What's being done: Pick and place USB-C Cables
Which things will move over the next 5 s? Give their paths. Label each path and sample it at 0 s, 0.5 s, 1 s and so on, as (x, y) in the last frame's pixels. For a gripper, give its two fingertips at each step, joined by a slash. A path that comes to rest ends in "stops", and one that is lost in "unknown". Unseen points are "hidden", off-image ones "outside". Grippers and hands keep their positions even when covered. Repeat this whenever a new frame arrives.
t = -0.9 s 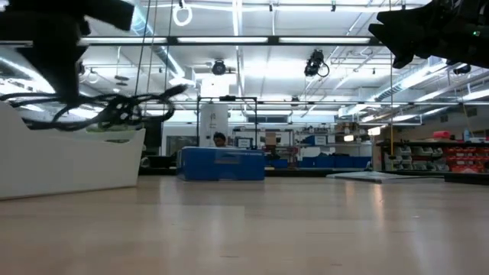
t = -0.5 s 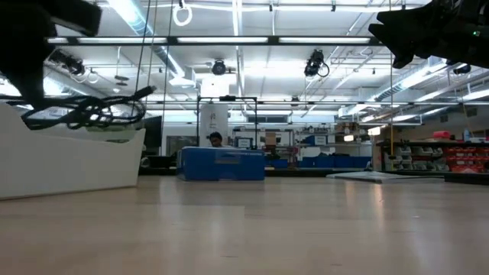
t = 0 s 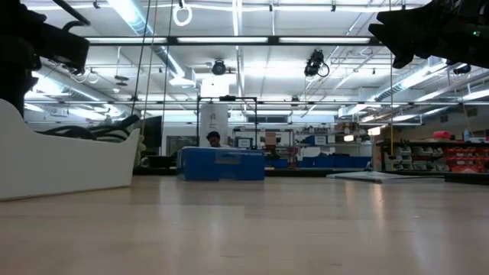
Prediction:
coiled black USB-C cable: (70, 138) (70, 140) (68, 151) (67, 123) (60, 137) (58, 150) stops
robot's left gripper: (14, 144)/(14, 145) (58, 100)/(61, 101) (72, 142)/(75, 144) (79, 110)/(79, 111) (60, 135)/(61, 136) (67, 130)/(67, 133) (116, 73)/(117, 71) (134, 69)/(135, 66) (143, 69)/(143, 67) (137, 53)/(137, 53) (118, 47)/(118, 46)

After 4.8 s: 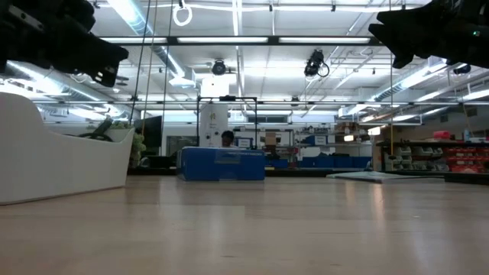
robot's left gripper: (127, 52)/(127, 52) (116, 52)/(116, 52) (123, 24)/(123, 24) (116, 0)/outside stops
robot's right gripper: (376, 17)/(369, 27) (372, 61)/(366, 67) (379, 87)/(371, 91) stops

